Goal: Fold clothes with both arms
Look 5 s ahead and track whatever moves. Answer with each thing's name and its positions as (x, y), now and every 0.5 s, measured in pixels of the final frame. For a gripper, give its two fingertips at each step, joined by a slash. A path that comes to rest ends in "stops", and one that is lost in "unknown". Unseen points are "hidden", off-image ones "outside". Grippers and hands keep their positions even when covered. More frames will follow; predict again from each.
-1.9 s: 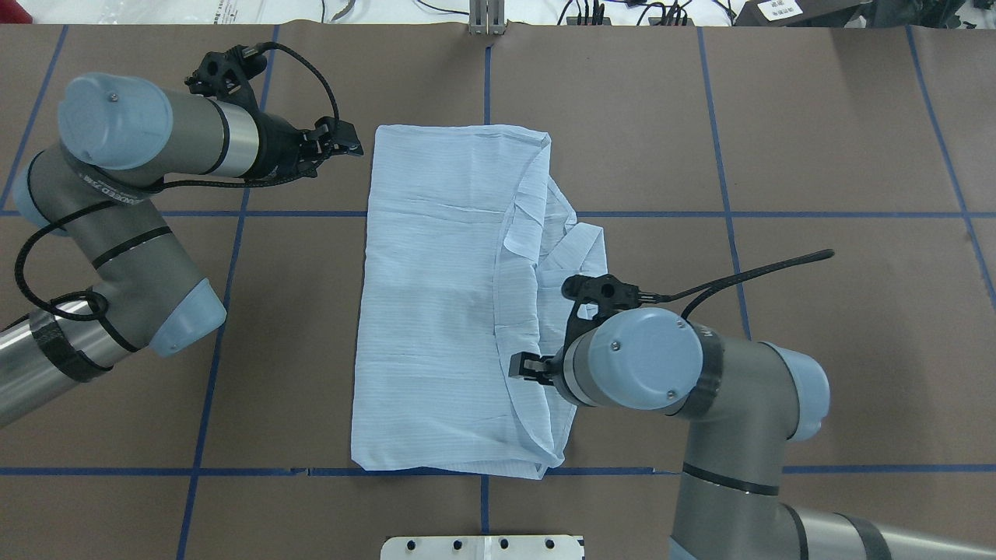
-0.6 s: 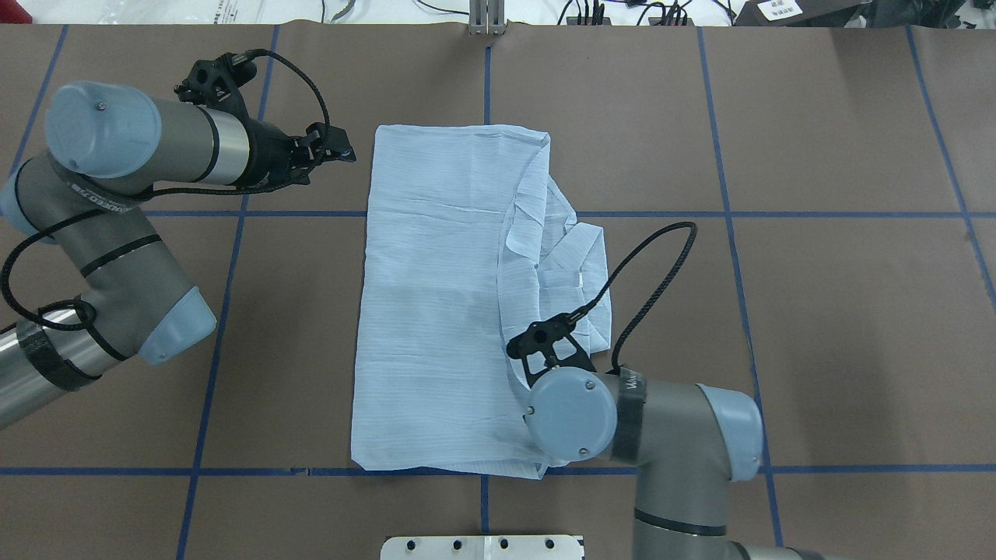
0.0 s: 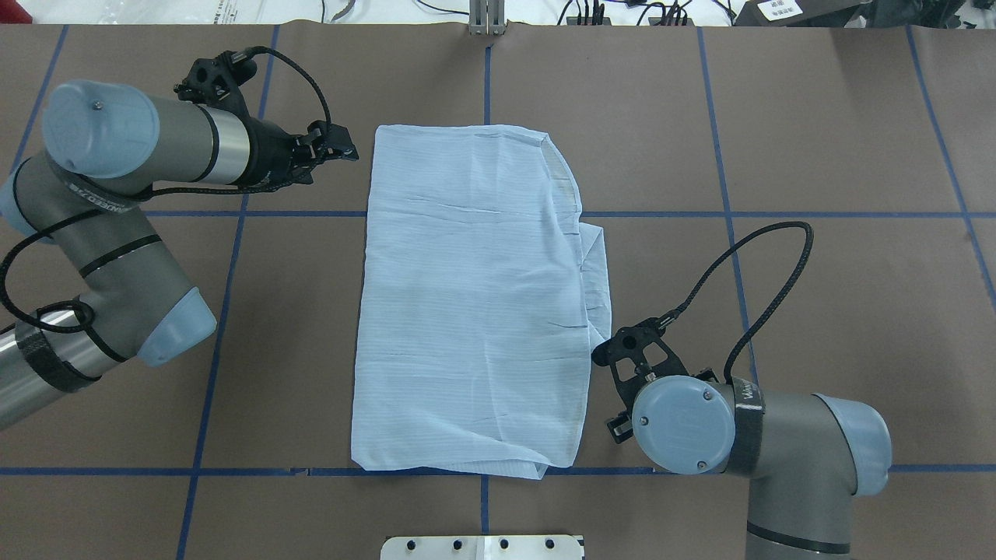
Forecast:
robot's left gripper: (313, 175)/(355, 153) (313, 173)/(355, 152) (310, 173)/(352, 151) (309, 170)/(351, 149) (308, 167)/(351, 145) (308, 166)/(351, 144) (309, 166)/(351, 145) (309, 167)/(351, 145) (312, 168)/(354, 145) (335, 250)/(374, 222) (360, 386)/(397, 353)
robot's right gripper: (628, 415)/(683, 386) (569, 413)/(630, 396) (521, 430)/(577, 464) (514, 430)/(549, 484) (517, 411)/(541, 464) (522, 416)/(546, 469) (521, 428)/(545, 478) (529, 450)/(534, 460) (530, 455)/(531, 456) (539, 460)/(539, 460) (539, 459)/(539, 460)

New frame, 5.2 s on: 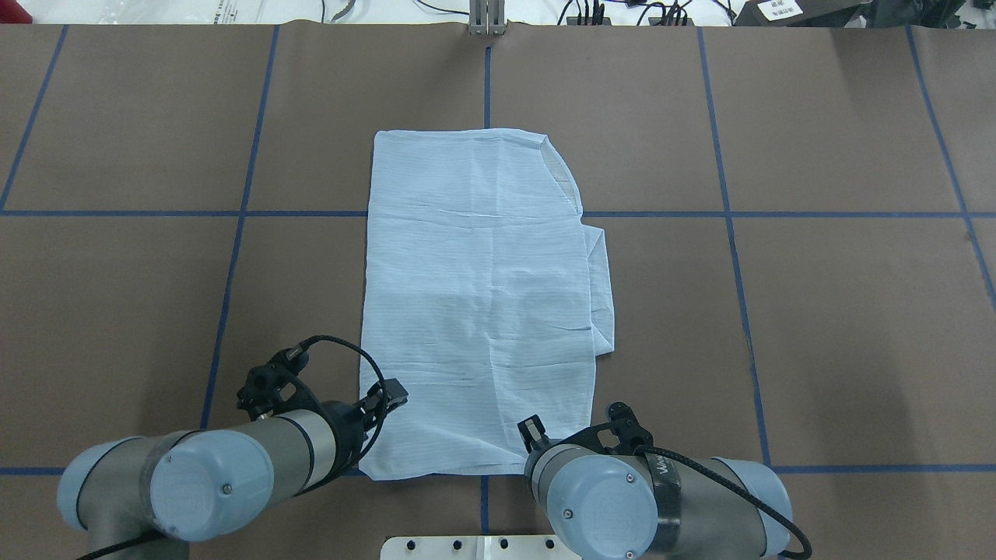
light blue shirt: (476, 305) (476, 305) (476, 305) (478, 300) (481, 293) (481, 267) (480, 241) (475, 222) (473, 213) stops
robot's left gripper: (365, 429)/(401, 396) (358, 471)/(394, 438) (364, 480)/(391, 453) (382, 464)/(382, 464) (398, 436)/(399, 435) (397, 308)/(398, 308) (383, 197)/(384, 197) (380, 144)/(380, 144) (368, 137)/(370, 136) (345, 137)/(366, 121) (328, 136)/(371, 112)
robot's right gripper: (539, 458)/(539, 459) (540, 458)/(540, 459) (541, 459)/(541, 459) (540, 458)/(541, 459) (545, 408)/(546, 409) (549, 299)/(549, 299) (522, 204)/(522, 205) (511, 162)/(511, 163) (510, 146)/(510, 146) (512, 122)/(530, 150) (524, 91)/(555, 134)

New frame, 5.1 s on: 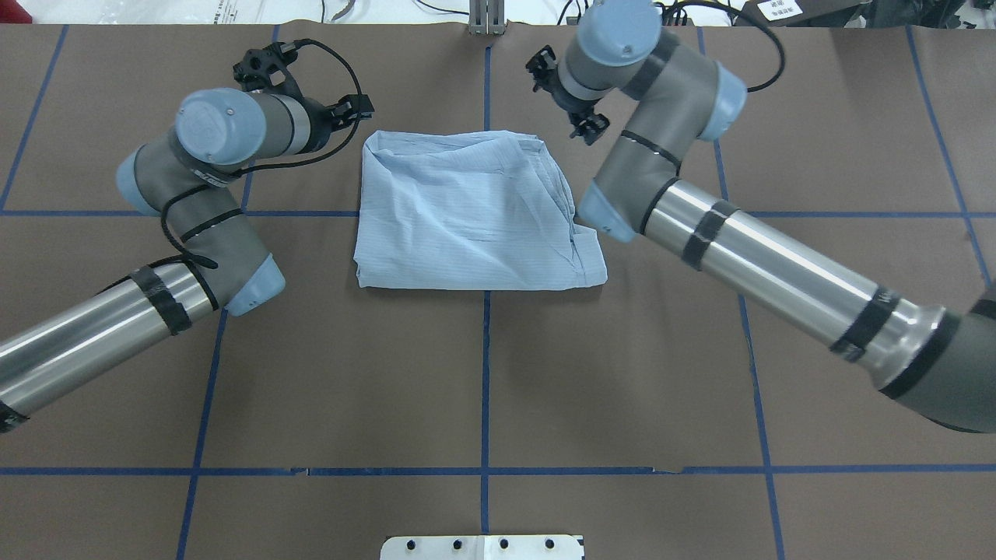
robot's left gripper: (321, 134)/(365, 113) (220, 113)/(270, 108) (15, 85)/(66, 105) outside outside outside outside outside outside outside outside
robot's right gripper: (543, 90)/(577, 132) (715, 89)/(765, 117) (945, 96)/outside outside outside outside outside outside outside outside outside

